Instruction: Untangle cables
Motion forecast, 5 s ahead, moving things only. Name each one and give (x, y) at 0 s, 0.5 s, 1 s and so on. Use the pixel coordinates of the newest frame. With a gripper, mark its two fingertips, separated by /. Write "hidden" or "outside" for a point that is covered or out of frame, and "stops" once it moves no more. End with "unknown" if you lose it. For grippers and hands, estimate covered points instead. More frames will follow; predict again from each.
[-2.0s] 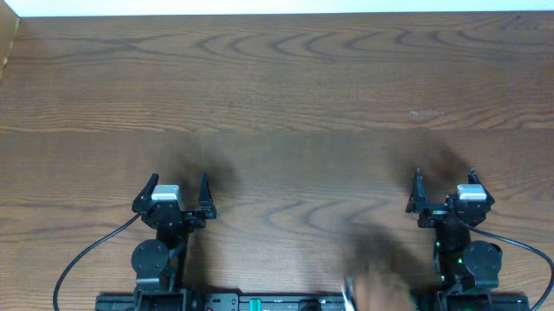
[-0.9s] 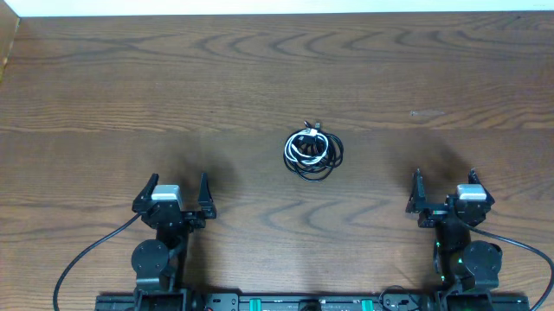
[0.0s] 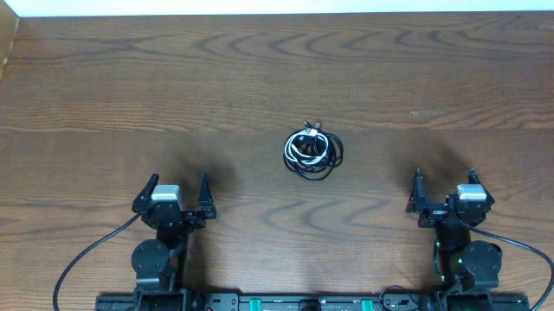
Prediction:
left gripper: (155, 174)/(204, 173) (155, 174)/(204, 173) (155, 174)/(204, 173) (155, 174)/(204, 173) (155, 174)/(204, 173) (155, 174)/(204, 173) (156, 173)/(205, 173) (166, 172)/(211, 173) (200, 169)/(228, 171) (234, 166)/(244, 170) (252, 173)/(252, 179)

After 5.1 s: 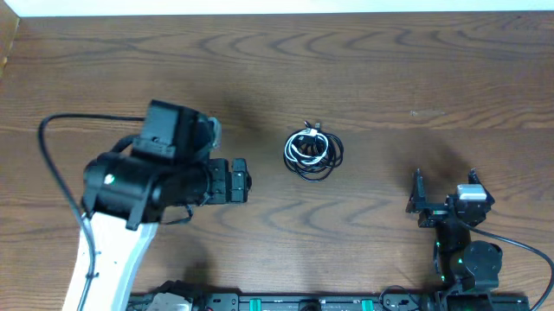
white cable: (306, 147) (306, 147) (306, 147) (306, 147) (306, 147) (306, 147) (306, 147) (306, 146) (307, 140) (301, 132) (294, 125)
long black cable: (313, 154) (313, 154) (313, 154) (313, 154) (313, 154) (313, 154) (313, 154) (314, 152) (319, 141) (317, 134) (312, 129)
black USB cable: (314, 151) (314, 151) (314, 151) (314, 151) (314, 151) (314, 151) (314, 151) (315, 150) (316, 140) (312, 135) (305, 130)
right gripper: (418, 169)/(474, 168) (376, 208)/(399, 175) (409, 194)/(450, 174) (375, 176)/(375, 171) (347, 158)/(344, 148) (324, 145)/(319, 132) (319, 149)/(314, 137) (313, 140)/(311, 136) (315, 116)/(314, 111) (310, 105)/(310, 100) (303, 97)/(303, 92)

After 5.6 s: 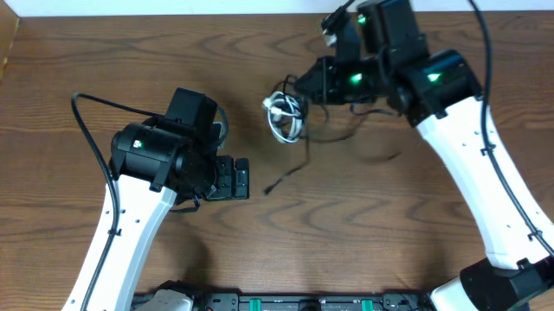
white cable: (285, 116) (311, 107) (317, 88) (325, 109) (316, 87) (308, 65) (318, 103) (327, 141) (335, 172) stops
long black cable: (307, 124) (320, 126) (318, 104) (322, 119) (317, 93) (312, 67) (322, 104) (333, 141) (341, 170) stops
black USB cable: (297, 125) (311, 125) (311, 98) (306, 116) (292, 108) (279, 99) (290, 114) (300, 129) (309, 141) stops
left gripper: (245, 176)/(245, 181) (245, 176)/(245, 181) (245, 176)/(245, 181) (245, 176)/(245, 181) (245, 176)/(245, 181) (245, 176)/(245, 181) (251, 175)/(251, 180) (256, 173)/(257, 179) (270, 172)/(271, 178) (313, 170)/(314, 178) (341, 163)/(343, 177)
right gripper: (294, 87)/(294, 83) (333, 74)/(333, 69) (329, 54)/(329, 49) (330, 80)/(330, 75) (337, 61)/(337, 56) (345, 41)/(345, 36) (341, 66)/(341, 56) (337, 90)/(337, 76) (343, 107)/(344, 90) (378, 104)/(381, 88) (380, 113)/(383, 97)

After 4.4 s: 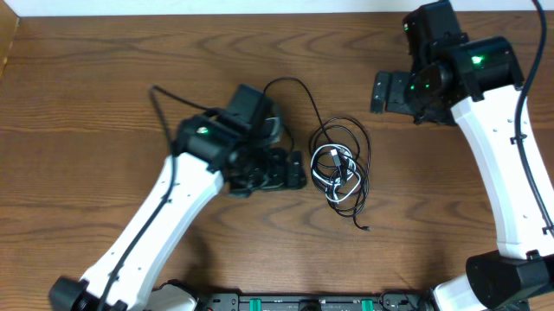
white cable: (335, 172) (335, 172) (335, 173) (335, 173) (335, 174) (334, 169) (328, 167) (310, 181) (303, 164) (315, 155) (289, 162)
long black cable: (341, 170) (341, 170) (341, 170) (341, 170) (341, 170) (342, 170) (340, 176) (316, 192) (290, 190) (297, 181) (292, 186)
black USB cable: (309, 141) (309, 141) (309, 141) (309, 141) (309, 141) (309, 140) (312, 150) (310, 175) (305, 169) (316, 158) (315, 159)
left gripper: (304, 172)/(305, 179) (339, 163)/(340, 176) (341, 167)/(346, 178) (340, 171)/(349, 181) (341, 176)/(350, 182) (345, 170)/(349, 174) (347, 155)/(347, 161) (328, 143)/(328, 149) (319, 103)/(319, 109) (326, 94)/(326, 99) (269, 118)/(267, 122)
right gripper: (377, 101)/(380, 86) (381, 112)/(383, 96) (379, 115)/(381, 100) (376, 119)/(378, 104) (375, 121)/(377, 106) (370, 124)/(372, 109) (355, 137)/(355, 120) (337, 143)/(336, 129) (324, 131)/(324, 125) (312, 139)/(311, 131) (295, 160)/(293, 153)

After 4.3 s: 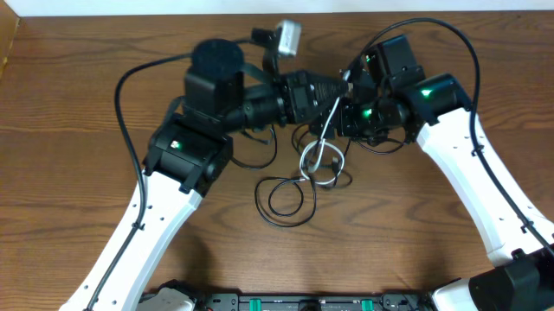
white cable: (323, 152) (298, 159) (273, 167) (255, 171) (266, 164) (276, 157) (289, 156) (304, 159) (319, 162) stops
long black cable: (299, 180) (293, 185) (288, 190) (286, 190) (297, 173) (307, 156) (320, 148) (333, 148) (346, 147) (342, 146) (335, 147)
black USB cable: (317, 157) (316, 159) (314, 160) (313, 161) (314, 157) (315, 153) (322, 153) (333, 157) (345, 161) stops
left gripper: (345, 86)/(345, 91) (288, 110)/(287, 114) (230, 134)/(229, 138) (185, 152)/(182, 156) (187, 149)/(184, 153) (190, 146)/(186, 151) (206, 141)/(203, 146) (232, 137)/(231, 141) (258, 132)/(258, 136) (294, 132)/(282, 152) (311, 117)/(298, 138)
right gripper: (318, 132)/(317, 124) (300, 153)/(299, 145) (283, 174)/(281, 167) (274, 180)/(272, 175) (300, 129)/(298, 124) (325, 79)/(324, 73) (349, 59)/(348, 53) (373, 59)/(372, 53) (397, 59)/(396, 54) (352, 63)/(349, 58) (313, 76)/(309, 71)

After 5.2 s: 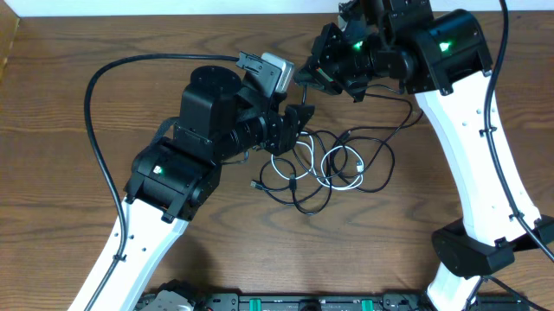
white cable: (319, 162) (314, 162) (309, 163) (303, 166) (292, 172) (290, 169) (298, 165) (313, 164) (311, 173) (302, 177) (302, 177)
long black cable: (332, 149) (313, 134) (295, 119) (277, 107) (259, 107) (243, 108) (209, 112) (167, 141) (165, 175) (190, 172) (200, 170)
black USB cable: (345, 161) (343, 160) (342, 160) (340, 161) (337, 166) (337, 166) (341, 166) (353, 167) (364, 167) stops
left gripper: (313, 106)/(303, 124) outside outside outside outside outside outside outside outside (61, 92)/(61, 97) (94, 73)/(94, 78)
right gripper: (299, 83)/(295, 78) (317, 81)/(316, 71) (336, 80)/(337, 65) (341, 91)/(343, 71) (305, 144)/(302, 124) (303, 170)/(300, 157) (332, 161)/(331, 156) (366, 147)/(367, 142) (350, 149)/(353, 137) (301, 164)/(304, 145) (262, 184)/(259, 172)

